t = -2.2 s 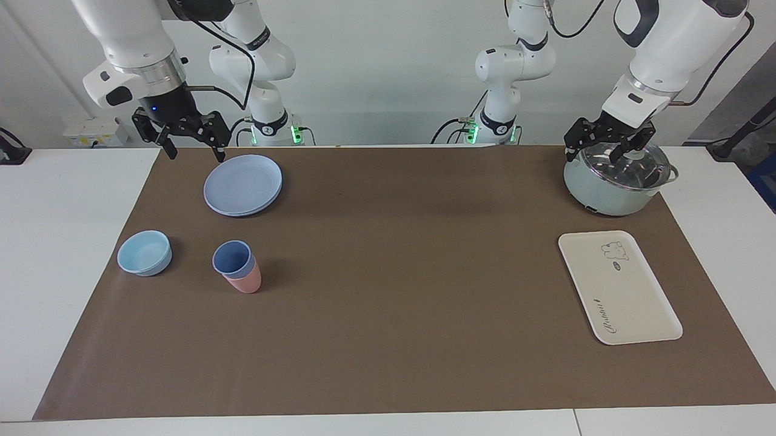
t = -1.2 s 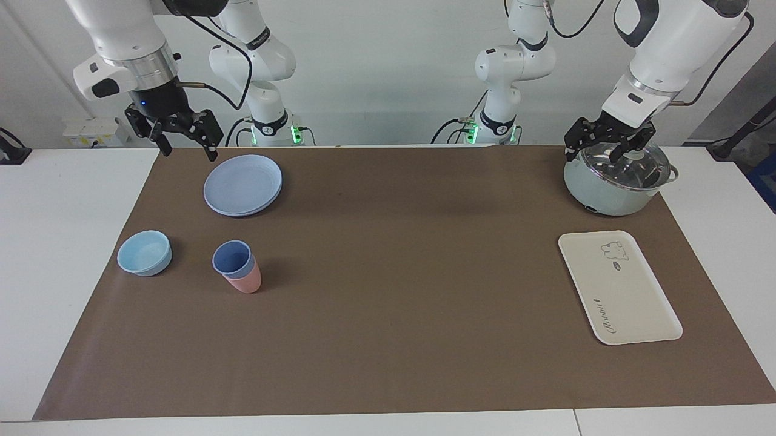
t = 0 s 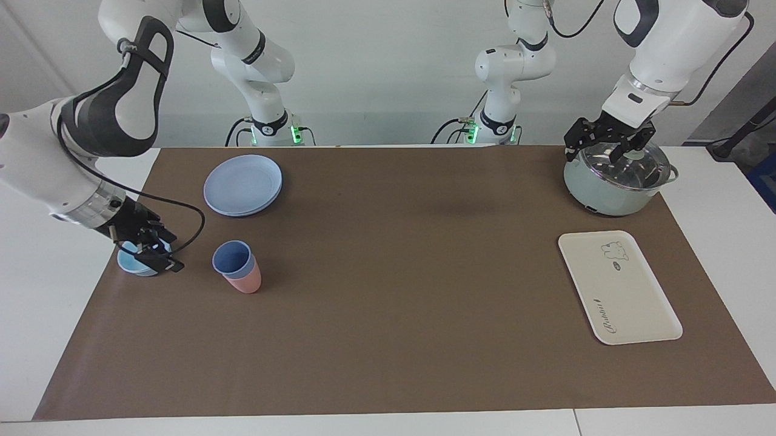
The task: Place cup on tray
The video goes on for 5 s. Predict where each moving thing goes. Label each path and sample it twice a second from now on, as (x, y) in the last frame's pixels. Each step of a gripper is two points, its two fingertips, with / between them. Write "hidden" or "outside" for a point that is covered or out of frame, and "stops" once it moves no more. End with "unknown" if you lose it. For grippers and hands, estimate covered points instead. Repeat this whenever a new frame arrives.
blue cup: (238, 264) (238, 264) (238, 264) (238, 264) (239, 263) (248, 258) (282, 240) (332, 217) (366, 197) (380, 187) (387, 183)
pink cup: (241, 271) (241, 271) (241, 271) (241, 271) (242, 271) (251, 267) (283, 249) (331, 226) (362, 206) (375, 197) (383, 194)
robot's left gripper: (571, 158)/(611, 159) (571, 158)/(611, 159) (571, 158)/(611, 159) (571, 158)/(611, 159) (571, 158)/(611, 159) (571, 158)/(611, 159) (571, 158)/(611, 159) (566, 158)/(606, 160) (506, 171)/(540, 169) (425, 170)/(448, 166) (403, 166)/(422, 164)
robot's right gripper: (173, 241)/(181, 267) (180, 269)/(182, 297) (208, 277)/(211, 306) (231, 272)/(234, 301) (244, 266)/(246, 294) (254, 265)/(256, 290) (288, 246)/(291, 272) (331, 222)/(335, 248) (358, 207)/(363, 233) (376, 193)/(382, 217) (375, 194)/(381, 219)

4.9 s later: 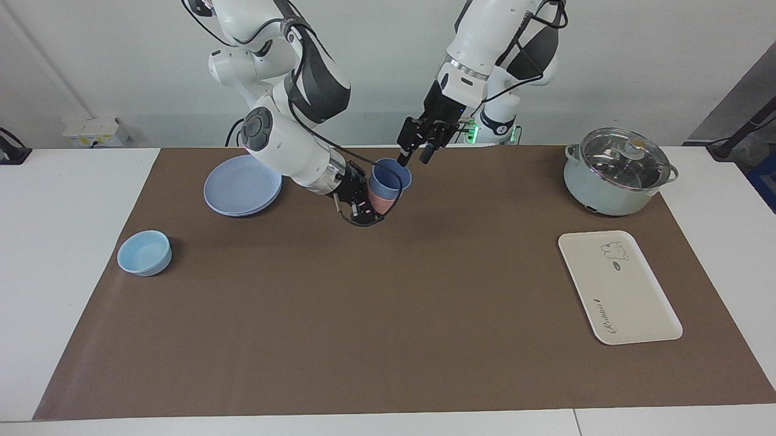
blue cup: (387, 183) (387, 183) (388, 184) (425, 181) (501, 199) (574, 229) (610, 254) (610, 260) stops
pink cup: (383, 194) (383, 194) (382, 198) (376, 201) (325, 223) (269, 244) (239, 258) (234, 262) (228, 263) stops
robot's left gripper: (403, 163)/(423, 161) (403, 185)/(417, 183) (406, 179)/(408, 179) (443, 169)/(444, 169) (521, 187)/(522, 186) (617, 217)/(619, 216) (632, 250)/(633, 250) (625, 256)/(636, 254) (611, 227)/(646, 228) (546, 195)/(585, 200) (541, 174)/(580, 178)
robot's right gripper: (375, 194)/(381, 219) (375, 195)/(380, 219) (373, 199)/(378, 224) (370, 201)/(375, 226) (327, 221)/(325, 248) (268, 243)/(261, 269) (253, 255)/(246, 280) (249, 259)/(241, 283) (243, 260)/(234, 284) (224, 256)/(212, 284) (185, 234)/(182, 259)

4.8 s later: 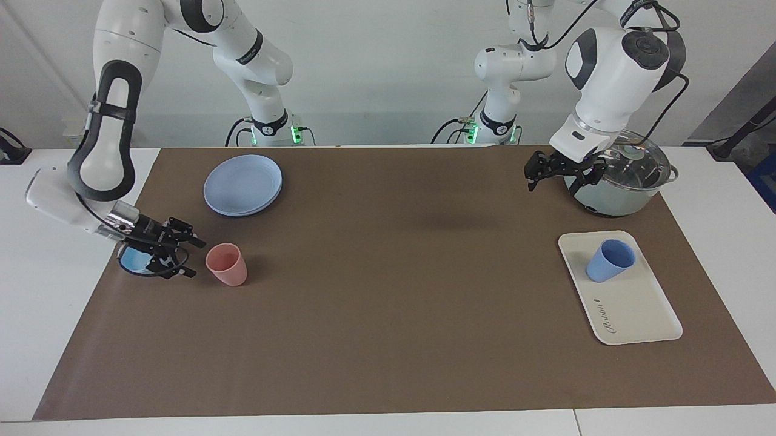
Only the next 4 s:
robot's left gripper: (533, 189)/(571, 192) (550, 160)/(590, 164) (556, 161)/(595, 164) stops
robot's right gripper: (205, 248)/(196, 275) (189, 216)/(198, 238) (246, 197)/(278, 208) (233, 184)/(271, 188) (194, 167)/(237, 170) (193, 159)/(237, 159) (199, 158)/(243, 157) stops

